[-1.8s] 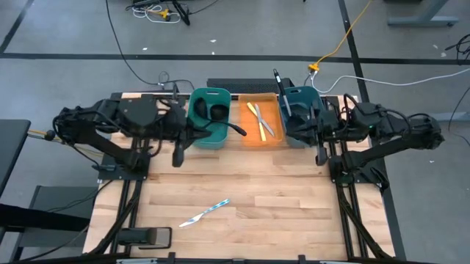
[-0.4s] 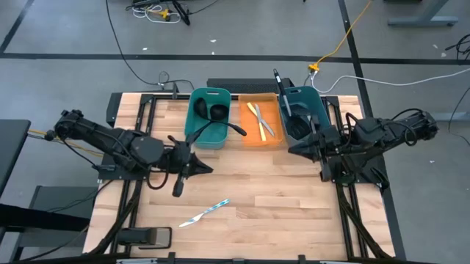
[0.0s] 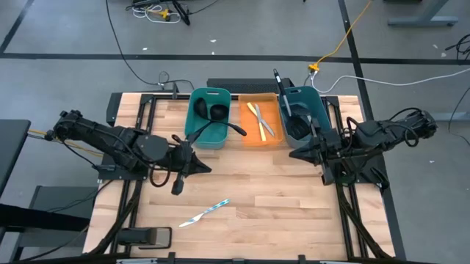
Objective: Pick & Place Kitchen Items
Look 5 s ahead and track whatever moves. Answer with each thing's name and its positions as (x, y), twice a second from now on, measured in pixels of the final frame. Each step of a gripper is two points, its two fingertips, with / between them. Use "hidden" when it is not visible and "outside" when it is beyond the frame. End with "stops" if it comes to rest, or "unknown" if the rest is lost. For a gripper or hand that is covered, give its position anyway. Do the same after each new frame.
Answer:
robot's left gripper: (211, 171)/(211, 171) (213, 166)/(213, 166) (215, 159)/(215, 159) (215, 167)/(215, 167) (211, 181)/(211, 181) (215, 193)/(215, 193) (214, 198)/(214, 198) (218, 196)/(218, 197) (218, 197)/(218, 198) (225, 212)/(225, 212) (221, 208)/(221, 209)
robot's right gripper: (289, 155)/(289, 155) (287, 153)/(287, 153) (284, 148)/(284, 148) (277, 155)/(277, 155) (277, 154)/(277, 154) stops

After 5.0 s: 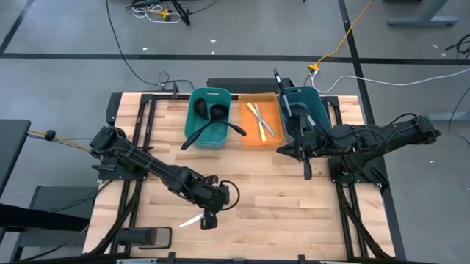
robot's left gripper: (221, 208)/(221, 209) (219, 200)/(220, 210) (217, 196)/(219, 210) (217, 199)/(221, 212) (216, 203)/(220, 216) (214, 202)/(219, 214) (215, 196)/(221, 207) (219, 192)/(224, 203) (223, 194)/(228, 205) (226, 198)/(229, 208) (223, 197)/(226, 206)

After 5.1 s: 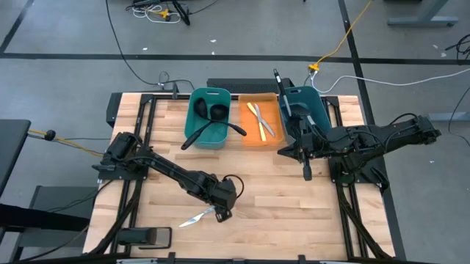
robot's left gripper: (223, 197)/(227, 206) (221, 195)/(226, 207) (220, 198)/(226, 209) (219, 197)/(225, 208) (220, 196)/(225, 206) (220, 195)/(225, 204) (221, 197)/(226, 207) (223, 202)/(227, 212) (225, 207)/(228, 218) (220, 204)/(224, 216) (221, 194)/(224, 208)

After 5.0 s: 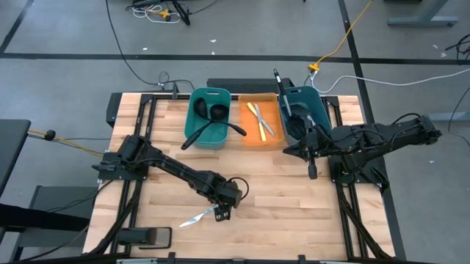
robot's left gripper: (221, 194)/(224, 208) (219, 195)/(222, 209) (221, 192)/(224, 206) (221, 198)/(224, 211) (220, 199)/(223, 212) (220, 201)/(222, 209) (221, 202)/(223, 207) (224, 204)/(225, 207) stops

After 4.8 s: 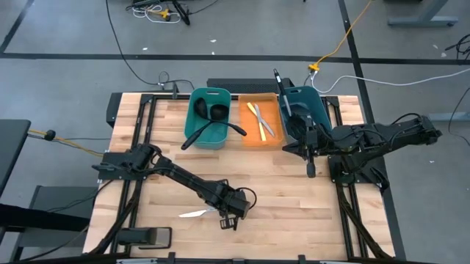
table knife with blue patterned handle: (207, 210) (205, 206) (202, 201) (200, 196) (200, 190) (202, 171) (216, 151) (225, 142) (233, 136) (236, 132) (244, 136)
robot's left gripper: (228, 206)/(228, 208) (225, 205)/(225, 207) (224, 197)/(224, 199) (222, 192)/(222, 195) (225, 186)/(225, 189) (220, 162)/(221, 165) (227, 141)/(228, 144) (231, 136)/(232, 140) (239, 127)/(240, 130) (243, 119)/(243, 122) (250, 121)/(250, 125)
robot's right gripper: (282, 149)/(282, 149) (282, 149)/(282, 149) (282, 149)/(282, 149) (282, 148)/(282, 148) (282, 148)/(282, 148) (282, 147)/(282, 147) (281, 146)/(281, 146) (281, 146)/(281, 146) (287, 133)/(287, 133) (290, 124)/(290, 124) (278, 129)/(278, 129)

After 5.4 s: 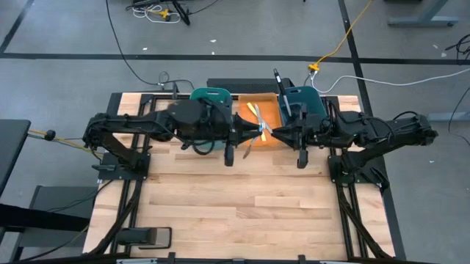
table knife with blue patterned handle: (254, 140) (257, 140) (258, 140) (257, 141) (256, 140) (256, 135) (254, 129) (259, 118) (264, 118) (264, 122) (267, 124)
robot's left gripper: (261, 128)/(261, 131) (264, 129)/(264, 132) (264, 128)/(265, 132) (264, 130)/(265, 133) (264, 130)/(264, 134) (264, 124)/(264, 127) (263, 116)/(263, 119) (266, 103)/(266, 106) (273, 103)/(274, 105) (274, 107)/(275, 109) (277, 113)/(277, 116)
robot's right gripper: (272, 134)/(272, 131) (272, 144)/(271, 132) (258, 151)/(258, 134) (250, 152)/(250, 136) (252, 150)/(252, 135) (259, 140)/(260, 126) (275, 131)/(277, 121) (289, 123)/(289, 121) (288, 125)/(288, 125) (288, 125)/(288, 125) (284, 124)/(285, 121)

